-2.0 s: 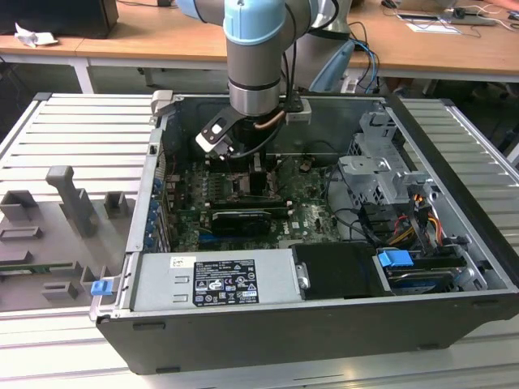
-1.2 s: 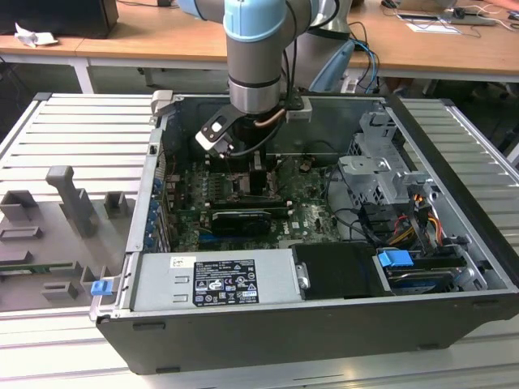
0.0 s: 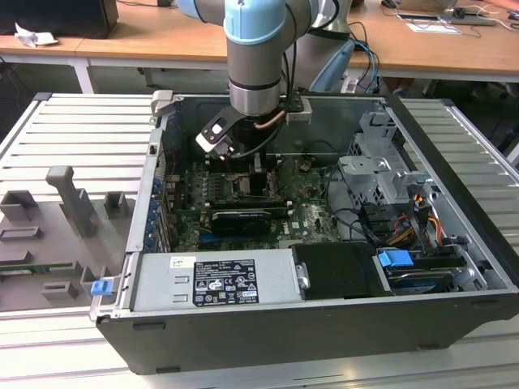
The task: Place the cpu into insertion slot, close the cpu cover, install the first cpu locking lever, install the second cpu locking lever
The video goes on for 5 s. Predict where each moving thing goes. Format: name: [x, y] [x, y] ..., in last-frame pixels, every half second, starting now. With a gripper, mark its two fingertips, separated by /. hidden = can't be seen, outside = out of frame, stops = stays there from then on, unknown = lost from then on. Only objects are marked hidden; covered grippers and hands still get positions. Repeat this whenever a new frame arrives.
gripper: [258, 199]/[255, 181] [257, 198]/[255, 182] [258, 199]/[255, 180] [258, 198]/[255, 178] [257, 192]/[256, 181] [257, 184]/[257, 184] [257, 184]/[257, 184] [257, 184]/[257, 184] [257, 183]/[257, 183] [257, 178]/[257, 178] [257, 173]/[257, 173]

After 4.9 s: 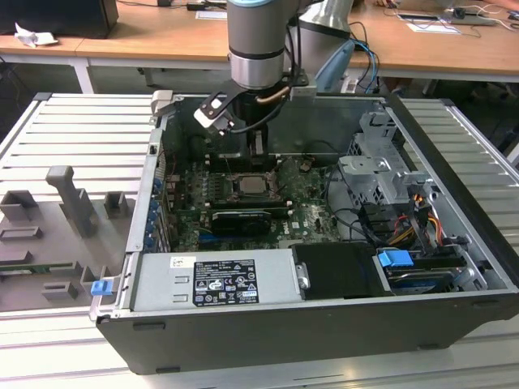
gripper: [257, 174]/[257, 174] [258, 167]/[258, 166] [263, 163]/[263, 163] [273, 163]/[273, 163] [283, 163]/[283, 163] [296, 163]/[295, 162] [302, 162]/[301, 162] [305, 163]/[305, 163] [305, 167]/[305, 167] [301, 167]/[301, 167] [291, 168]/[291, 168]

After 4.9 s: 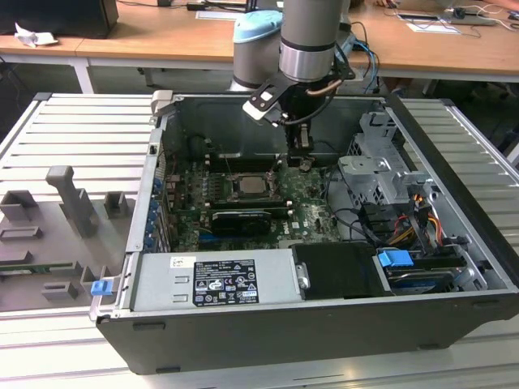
metal cpu socket cover: [277, 172] [274, 171] [270, 171] [267, 172] [264, 173] [261, 175] [259, 177] [256, 181] stops
gripper: [292, 168]/[292, 168] [288, 168]/[288, 168] [282, 170]/[282, 169] [277, 171]/[277, 171] [272, 173]/[272, 173] [270, 177]/[270, 177] [265, 180]/[265, 179] [263, 181]/[263, 181] [261, 183]/[261, 183] [256, 185]/[256, 184] [252, 185]/[252, 185]

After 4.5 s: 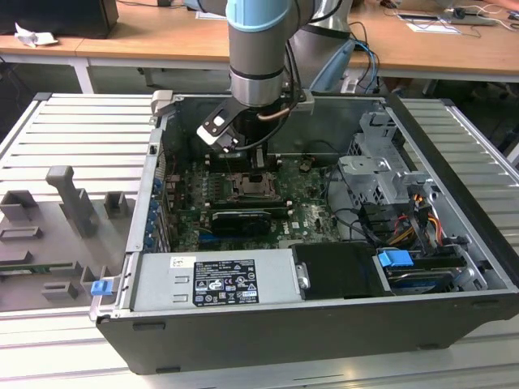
gripper: [256, 185]/[256, 184] [252, 185]/[252, 185] [246, 186]/[246, 186] [245, 189]/[245, 189] [245, 189]/[245, 189] [246, 188]/[246, 188] [248, 187]/[248, 186] [252, 187]/[252, 186] stops

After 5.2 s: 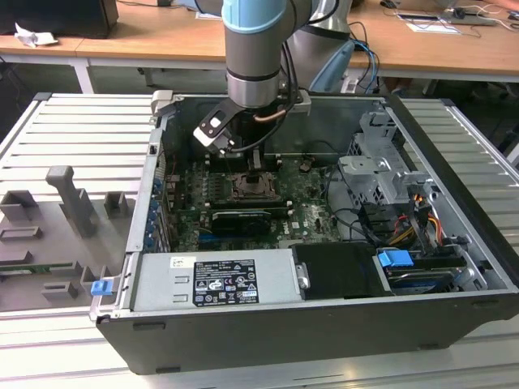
gripper: [254, 185]/[254, 185] [254, 178]/[254, 178] [255, 166]/[255, 166] [255, 163]/[255, 163] stops

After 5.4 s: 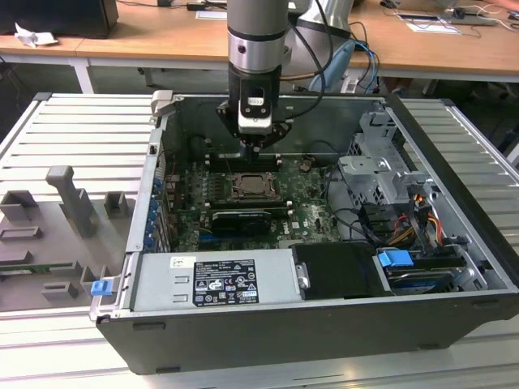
gripper: [252, 162]/[252, 162] [252, 162]/[251, 162] [251, 162]/[251, 162] [251, 162]/[250, 162] [250, 162]/[250, 162] [250, 162]/[250, 162] [250, 162]/[250, 162] [250, 162]/[249, 162] [243, 162]/[243, 162] [239, 162]/[239, 162] [228, 163]/[228, 163]

